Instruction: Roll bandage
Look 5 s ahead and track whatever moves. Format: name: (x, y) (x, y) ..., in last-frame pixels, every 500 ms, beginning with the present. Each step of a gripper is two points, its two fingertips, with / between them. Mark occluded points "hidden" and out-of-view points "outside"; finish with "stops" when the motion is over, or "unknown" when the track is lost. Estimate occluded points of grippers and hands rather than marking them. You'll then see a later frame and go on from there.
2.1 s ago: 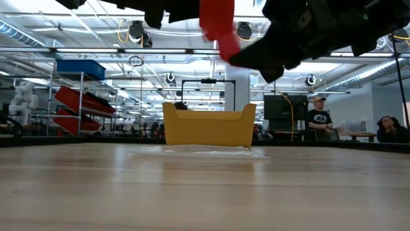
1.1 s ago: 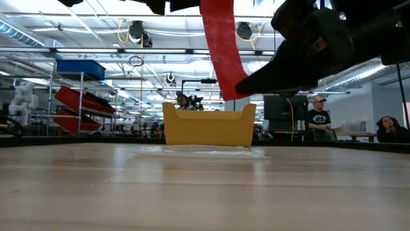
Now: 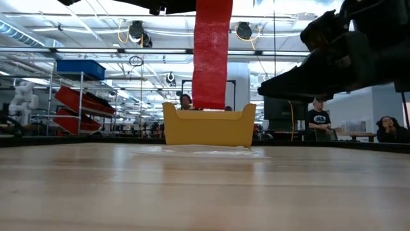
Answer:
red bandage: (212, 42) (210, 47) (213, 47) (211, 50) (211, 49) (207, 33) (206, 21) (203, 23) (208, 23) (211, 22) (212, 21)
robot's left gripper: (212, 4)/(212, 4) (213, 11)/(213, 11) (214, 10)/(214, 10) (214, 6)/(214, 6) outside (205, 7)/(205, 7) (204, 13)/(204, 13) (202, 27)/(202, 27) (206, 33)/(206, 33) (210, 31)/(210, 31) (212, 32)/(212, 32)
robot's right gripper: (262, 87)/(258, 91) (227, 60)/(225, 68) (210, 70)/(210, 73) (200, 86)/(200, 86) (205, 90)/(205, 90) (207, 62)/(207, 62) (207, 34)/(207, 34) (205, 15)/(205, 15) outside outside (211, 1)/outside

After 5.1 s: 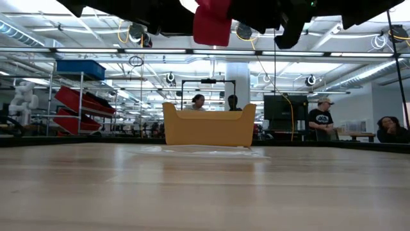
red bandage: (213, 21) (210, 24) (208, 27) (205, 31) (197, 40) (193, 44) (194, 45) (193, 54) (194, 54) stops
robot's left gripper: (212, 31)/(212, 30) (211, 34)/(211, 34) (209, 40)/(209, 40) (209, 34)/(209, 34) (200, 45)/(200, 45) (196, 50)/(196, 50) (197, 50)/(197, 50) (195, 57)/(195, 57) (193, 60)/(194, 60) (194, 63)/(194, 63) (197, 44)/(197, 43)
robot's right gripper: (212, 3)/outside outside (250, 57)/(247, 60) (270, 83)/(266, 88) (251, 60)/(249, 68) (210, 85)/(213, 91) (200, 70)/(201, 79) (190, 60)/(191, 63) (195, 48)/(195, 48) (207, 16)/(207, 16) (197, 56)/(197, 56)

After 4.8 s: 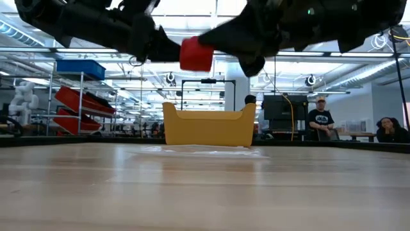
red bandage: (197, 54) (196, 49) (195, 42) (195, 40) (194, 37) (194, 38) (196, 34) (197, 31) (210, 37) (248, 86) (285, 133)
robot's left gripper: (195, 56)/(195, 57) (195, 47)/(195, 47) (195, 43)/(196, 43) (194, 49)/(194, 48) (194, 46)/(194, 45) (194, 46)/(194, 45) (195, 43)/(196, 42) (197, 40)/(197, 39) (191, 47)/(192, 36) (173, 63)/(173, 54) (174, 78)/(175, 73)
robot's right gripper: (200, 40)/(200, 40) (198, 55)/(198, 55) (198, 70)/(199, 70) (205, 80)/(207, 82) (229, 24)/(230, 31) (216, 14)/(216, 29) (211, 22)/(212, 36) (200, 24)/(201, 28) (208, 29)/(208, 30) (262, 98)/(262, 99) (288, 139)/(288, 139)

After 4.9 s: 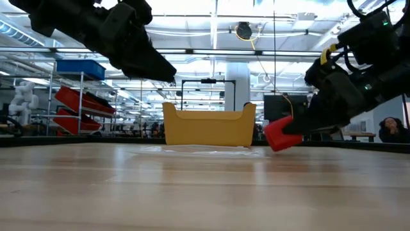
red bandage: (283, 133) (292, 133) (301, 132) (306, 135) (303, 140) (297, 140) stops
clear plastic bag: (200, 151) (200, 151) (200, 151) (200, 151) (200, 151) (200, 151) (200, 151) (200, 151) (200, 151) (200, 151) (216, 149)
robot's left gripper: (173, 78)/(175, 73) (173, 79)/(174, 73) (173, 78)/(175, 73) (174, 78)/(175, 73) (173, 78)/(175, 73) (173, 79)/(174, 73) (172, 80)/(173, 75) (168, 86)/(169, 83) (156, 101)/(157, 101) stops
robot's right gripper: (284, 133)/(284, 133) (300, 127)/(300, 127) (311, 132)/(311, 133) (310, 135)/(310, 135) (302, 130)/(298, 131) (305, 127)/(299, 129) (308, 125)/(301, 128) (280, 102)/(276, 106) (213, 125)/(216, 126) (218, 149)/(220, 146) (221, 151)/(221, 150)

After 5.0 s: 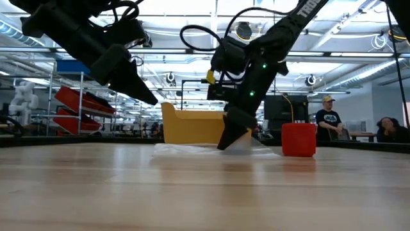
clear plastic bag: (216, 149) (203, 122) (207, 112) (201, 99) (199, 94) (195, 96) (192, 103) (192, 114) (192, 118) (176, 115) (170, 116)
robot's left gripper: (154, 101)/(156, 103) (163, 87)/(166, 89) (170, 33)/(170, 25) (179, 34)/(176, 25) (181, 46)/(179, 41) (180, 52)/(180, 52) (175, 46)/(175, 46) (179, 92)/(179, 92) (191, 99)/(191, 99) (198, 89)/(198, 89) (201, 78)/(201, 78)
robot's right gripper: (221, 151)/(221, 150) (210, 86)/(210, 86) (218, 77)/(218, 77) (206, 44)/(206, 44) (205, 39)/(205, 39) (204, 36)/(204, 36) (209, 67)/(209, 66) (214, 103)/(215, 103) (203, 90)/(204, 90) (205, 96)/(205, 96) (209, 133)/(209, 133)

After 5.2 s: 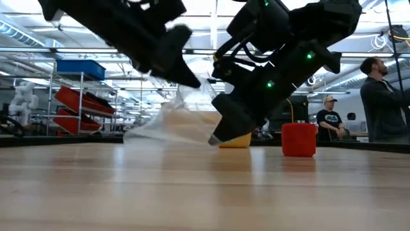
red bandage: (299, 140) (299, 140) (299, 140) (299, 140) (299, 140) (299, 140) (299, 140) (285, 116) (262, 77) (251, 60) (258, 77)
clear plastic bag: (179, 121) (191, 130) (197, 126) (197, 126) (197, 126) (197, 126) (197, 126) (207, 123) (223, 118) (229, 112) (220, 107)
robot's left gripper: (198, 85)/(198, 85) (196, 114)/(196, 114) (195, 115)/(195, 115) (195, 116)/(195, 116) (197, 117)/(197, 117) (196, 117)/(196, 117) (197, 117)/(197, 117) (203, 110)/(203, 110) (216, 108)/(216, 108) (237, 84)/(237, 84) (245, 75)/(245, 75)
robot's right gripper: (212, 143)/(212, 143) (211, 140)/(212, 140) (244, 101)/(245, 100) (286, 106)/(285, 104) (304, 129)/(301, 126) (300, 126)/(296, 123) (301, 137)/(297, 135) (282, 133)/(282, 133) (241, 54)/(241, 54) (254, 54)/(254, 54) (261, 68)/(261, 68)

